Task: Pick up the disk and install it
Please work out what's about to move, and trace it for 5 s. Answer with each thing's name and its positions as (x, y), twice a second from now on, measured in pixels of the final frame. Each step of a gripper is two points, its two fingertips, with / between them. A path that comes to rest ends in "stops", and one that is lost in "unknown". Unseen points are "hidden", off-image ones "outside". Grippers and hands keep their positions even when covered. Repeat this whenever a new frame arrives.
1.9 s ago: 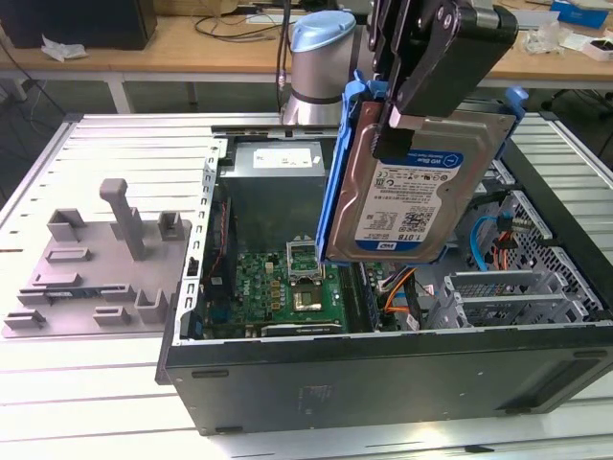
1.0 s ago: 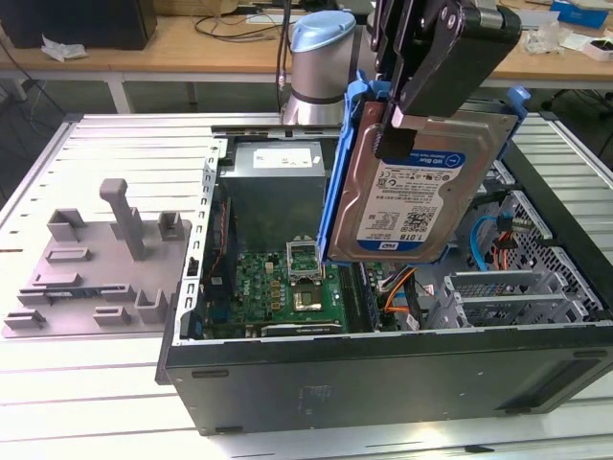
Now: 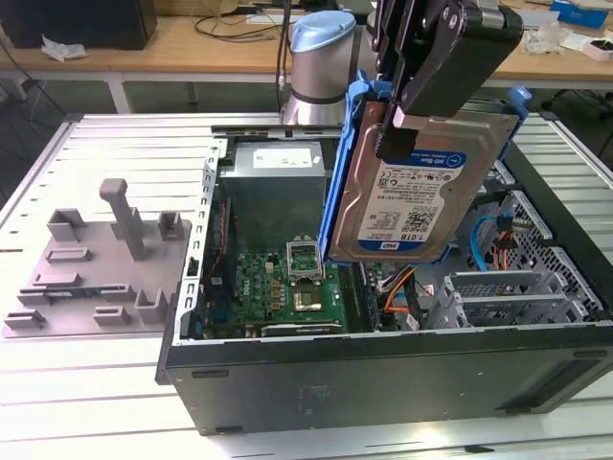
hard disk in blue caddy: (412, 179) (430, 178) (440, 177) (439, 175) (440, 173) (445, 172) (454, 172) (463, 172) (474, 172) (488, 172) (503, 172)
gripper: (377, 131)/(386, 153) (400, 132)/(410, 154) (402, 132)/(412, 154) (401, 131)/(411, 153) (401, 129)/(411, 151) (407, 128)/(417, 151) (414, 128)/(425, 150) (426, 128)/(437, 150) (438, 127)/(450, 150) (454, 128)/(467, 150) (472, 128)/(486, 151)

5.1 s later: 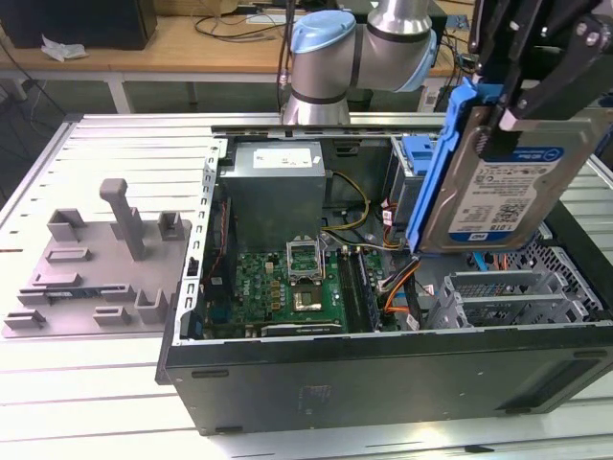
hard disk in blue caddy: (506, 172) (523, 173) (541, 174) (558, 174) (570, 174) (572, 174) (573, 175) (572, 176) (572, 177) stops
gripper: (475, 128)/(489, 151) (492, 128)/(507, 151) (517, 129)/(534, 151) (536, 129)/(553, 152) (549, 129)/(567, 152) (550, 130)/(568, 152) (549, 130)/(567, 152) (548, 131)/(566, 153) (548, 132)/(566, 155) (547, 135)/(565, 157) (546, 137)/(564, 160)

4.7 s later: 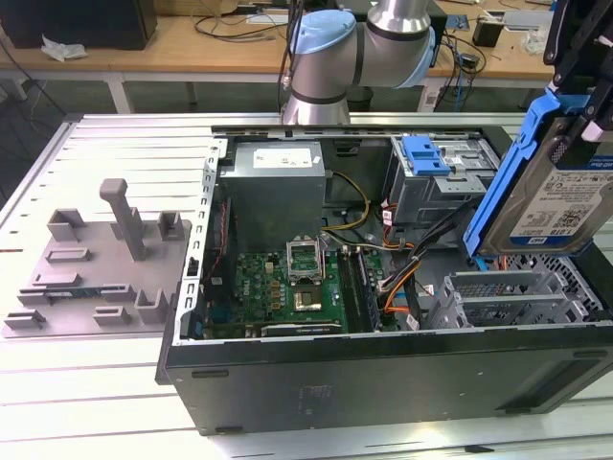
hard disk in blue caddy: (571, 179) (570, 182) (569, 185) (568, 187) (567, 188) (566, 190) (566, 192) (565, 194) (564, 196) stops
gripper: (547, 136)/(564, 159) (546, 138)/(563, 161) (545, 141)/(562, 163) (543, 143)/(561, 166) (542, 145)/(560, 168) (542, 147)/(559, 170) (541, 149)/(558, 172) (541, 151)/(557, 174) (540, 154)/(556, 177) (539, 157)/(556, 180) (538, 159)/(555, 182)

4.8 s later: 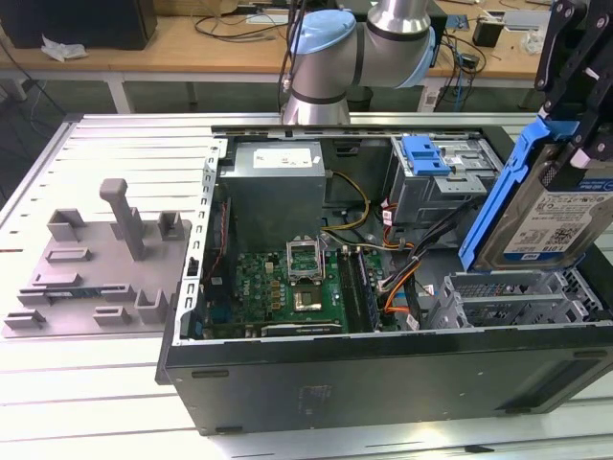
hard disk in blue caddy: (563, 200) (562, 202) (561, 204) (560, 206) (559, 208) (557, 210) (557, 211) (556, 213) stops
gripper: (538, 158)/(555, 182) (537, 161)/(553, 185) (535, 164)/(552, 187) (535, 165)/(551, 189) (534, 167)/(550, 190) (533, 168)/(549, 192) (532, 170)/(548, 193) (531, 172)/(547, 195) stops

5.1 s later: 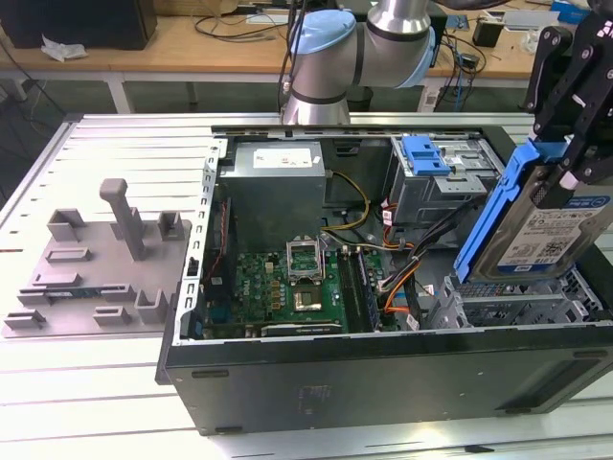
hard disk in blue caddy: (555, 218) (554, 220) (554, 222) (553, 224) (552, 225) (551, 227) (551, 228) (549, 230) (547, 233) (545, 236) (543, 239)
gripper: (529, 177)/(546, 200) (531, 180)/(547, 204) (530, 182)/(547, 206) (530, 184)/(546, 207) (529, 185)/(545, 209) (529, 187)/(545, 211) (528, 189)/(544, 213) (527, 192)/(543, 215) (525, 195)/(541, 219) (524, 198)/(539, 222) (521, 202)/(536, 226)

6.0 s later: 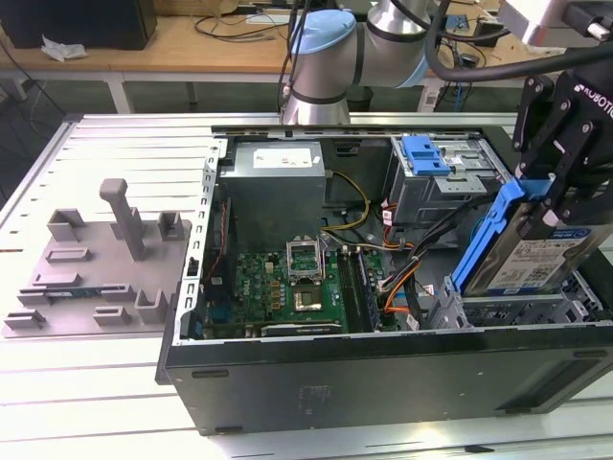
hard disk in blue caddy: (538, 245) (537, 248) (535, 250) (533, 253) (532, 255) (530, 258) (528, 260) (527, 262) (527, 262) (504, 291) (482, 320)
gripper: (517, 210)/(532, 233) (515, 212)/(530, 236) (514, 216)/(528, 239) (512, 218)/(526, 242) (511, 221)/(524, 244) (509, 224)/(522, 248) (507, 227)/(520, 251) (506, 229)/(519, 253) stops

